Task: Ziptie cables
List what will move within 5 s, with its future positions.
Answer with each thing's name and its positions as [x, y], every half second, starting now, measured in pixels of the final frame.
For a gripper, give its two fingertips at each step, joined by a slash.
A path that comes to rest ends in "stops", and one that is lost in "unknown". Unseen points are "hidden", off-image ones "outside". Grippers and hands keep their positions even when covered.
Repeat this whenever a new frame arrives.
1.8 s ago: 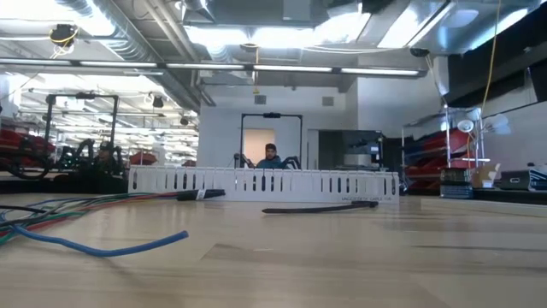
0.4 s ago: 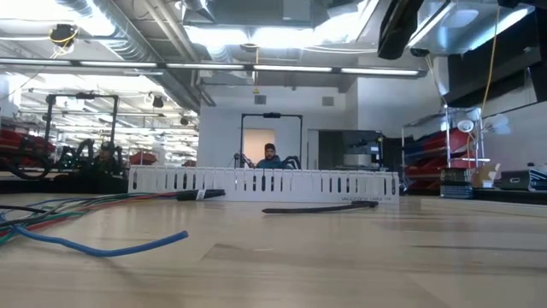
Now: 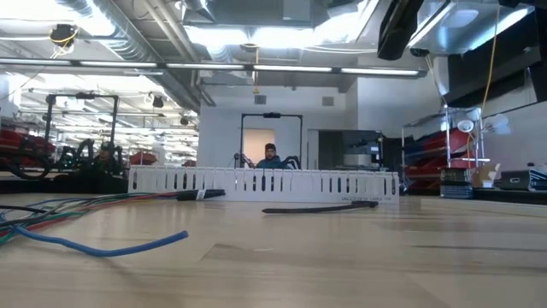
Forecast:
black zip tie: hidden hidden hidden hidden hidden [276, 7] [283, 18] stops
robot's right gripper: outside outside outside outside outside outside outside [315, 33]/[309, 42] outside outside outside

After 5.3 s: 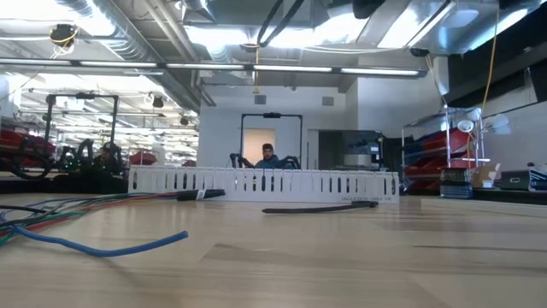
black zip tie: [280, 20] [273, 13] [279, 22] [284, 27] [287, 28] [300, 22] [323, 18] [328, 32] [340, 44] [351, 65] [354, 71]
robot's left gripper: outside [301, 7]/[301, 7] [279, 40]/[279, 40] [264, 59]/[264, 59] [269, 61]/[269, 61] [286, 51]/[286, 51] [319, 58]/[319, 58] [321, 56]/[321, 56] [289, 50]/[293, 47] [182, 147]/[187, 149] [184, 190]/[188, 195]
robot's right gripper: outside outside outside outside outside [408, 54]/[394, 72] [327, 14]/[320, 32] [328, 17]/[324, 25] [328, 53]/[328, 54] [335, 83]/[334, 84] [337, 89]/[337, 89]

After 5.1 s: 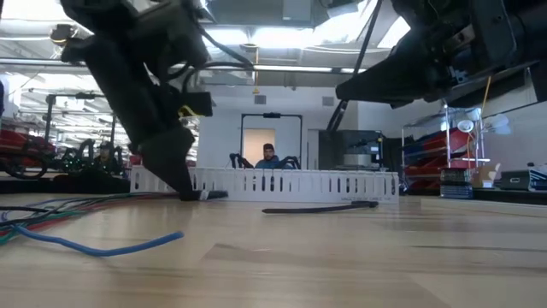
multicolored cable bundle: [100, 205] [103, 203] [107, 200] [142, 179] [154, 177] [156, 186] [157, 196] [156, 204] stops
black zip tie: [355, 72] [356, 74] [356, 72] [324, 81] [290, 82] [281, 88] [277, 97] [274, 109] [271, 116] [261, 117] [241, 126]
robot's left gripper: [187, 190]/[191, 196] [196, 201]/[196, 208] [215, 192]/[215, 193] [262, 140]/[262, 140] [275, 139]/[275, 139] [268, 147]/[268, 147] [267, 148]/[265, 149] [247, 151]/[241, 152] [195, 186]/[186, 193] [207, 212]/[200, 217] [221, 208]/[214, 211]
robot's right gripper: [338, 93]/[338, 94] [339, 96]/[339, 97] [337, 96]/[337, 97] [305, 108]/[305, 110] [277, 98]/[277, 99] [257, 120]/[257, 121] [258, 126]/[259, 127] [258, 147]/[258, 147] [252, 153]/[253, 154] [251, 152]/[251, 153] [208, 165]/[209, 166]

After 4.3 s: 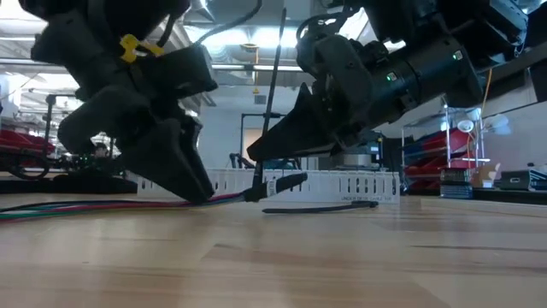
black zip tie: [269, 113] [249, 123] [230, 132] [211, 141] [211, 141] [212, 141] [215, 140] [220, 137] [219, 132] [218, 127] [217, 121]
black zip tie: [323, 209] [325, 208] [327, 208] [328, 208] [328, 208] [328, 208] [333, 206] stops
robot's left gripper: [209, 199]/[201, 204] [220, 209]/[213, 213] [213, 203]/[204, 206] [201, 155]/[193, 149] [211, 159]/[208, 154] [221, 147]/[221, 147] [223, 140]/[223, 140] [229, 132]/[229, 132] [226, 125]/[226, 125] [221, 105]/[221, 105] [225, 96]/[225, 95]
robot's right gripper: [251, 153]/[252, 153] [234, 152]/[234, 153] [203, 174]/[205, 174] [205, 175]/[206, 175] [205, 176]/[206, 176] [202, 177]/[203, 178] [241, 151]/[246, 153] [217, 171]/[223, 170] [217, 185]/[218, 184] [226, 215]/[226, 214] [245, 236]/[245, 235]

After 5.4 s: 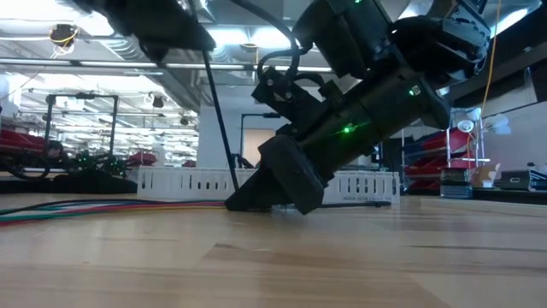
black zip tie: [218, 114] [217, 118] [215, 112] [217, 109] [224, 108] [232, 104] [230, 104] [237, 103] [244, 103] [241, 200] [159, 247]
robot's left gripper: [212, 30]/[212, 30] [199, 23]/[199, 22] [166, 72]/[161, 63] [218, 161]/[215, 162] [238, 165]/[237, 165] [228, 70]/[228, 70] [219, 3]/[219, 3] [195, 52]/[192, 44] [158, 116]/[153, 107] [158, 204]/[155, 204] [168, 201]/[167, 200]
robot's right gripper: [245, 234]/[245, 233] [242, 231]/[243, 230] [242, 230]/[243, 229] [242, 229]/[243, 228] [242, 228]/[243, 227] [238, 218]/[239, 217] [251, 231]/[252, 230] [241, 200]/[247, 195] [319, 97]/[320, 102] [398, 197]/[390, 187] [389, 217]/[384, 214]

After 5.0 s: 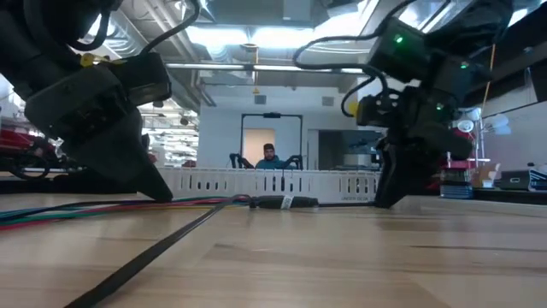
multicolored cable bundle: [159, 204] [159, 204] [159, 204] [159, 204] [159, 204] [159, 204] [155, 204] [148, 204] [147, 204] [152, 202] [154, 200]
black zip tie: [159, 247] [161, 247] [162, 246] [162, 246] [162, 246] [162, 246] [146, 240] [118, 229] [112, 239] [207, 249] [265, 234]
black zip tie: [341, 204] [415, 166] [397, 124] [311, 112] [284, 145] [274, 168] [262, 182] [248, 189] [212, 183] [193, 163] [191, 151]
robot's left gripper: [168, 201]/[167, 200] [182, 182]/[179, 179] [226, 130]/[227, 122] [199, 180]/[200, 178] [198, 175]/[198, 173] [237, 153]/[239, 150] [237, 143]/[238, 137] [246, 145]/[247, 145] [230, 211]/[225, 214] [241, 206]/[241, 206] [249, 184]/[249, 184]
robot's right gripper: [389, 217]/[384, 214] [452, 210]/[451, 210] [400, 119]/[400, 119] [363, 149]/[363, 149] [319, 180]/[319, 180] [302, 200]/[302, 200] [263, 204]/[263, 204] [259, 207]/[259, 207] [260, 208]/[260, 208] [259, 208]/[259, 208] [252, 199]/[252, 199]

